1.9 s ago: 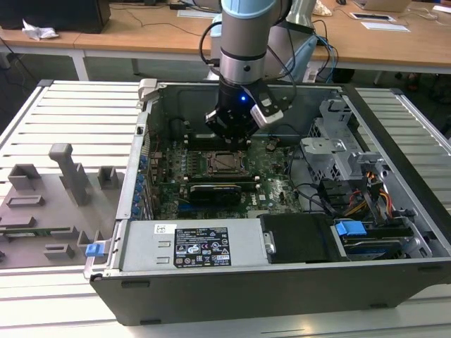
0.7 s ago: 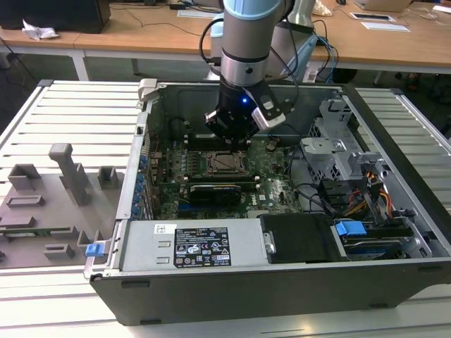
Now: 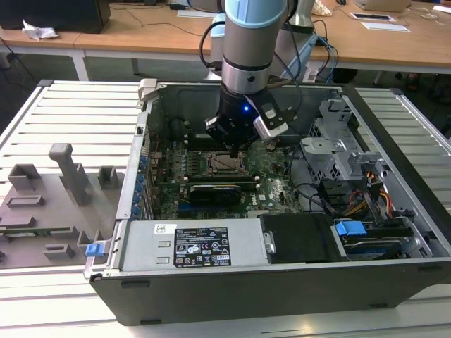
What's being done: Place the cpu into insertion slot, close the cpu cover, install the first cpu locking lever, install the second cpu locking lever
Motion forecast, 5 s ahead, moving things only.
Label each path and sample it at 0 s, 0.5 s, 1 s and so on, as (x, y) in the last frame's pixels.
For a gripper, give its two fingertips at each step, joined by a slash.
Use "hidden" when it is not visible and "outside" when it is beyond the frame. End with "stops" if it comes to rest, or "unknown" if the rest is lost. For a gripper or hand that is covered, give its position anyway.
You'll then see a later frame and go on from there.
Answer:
metal CPU locking lever: (223, 163) (223, 163) (223, 163) (223, 163) (223, 163) (222, 163) (220, 163) (217, 164) (215, 165) (214, 165) (211, 166)
gripper: (234, 157)/(233, 157) (234, 159)/(234, 159) (233, 159)/(233, 159) (233, 162)/(233, 162) (232, 162)/(232, 162) (232, 166)/(232, 166) (227, 167)/(227, 167) (223, 168)/(223, 168) (221, 171)/(221, 171) (215, 170)/(215, 170) (212, 173)/(212, 173)

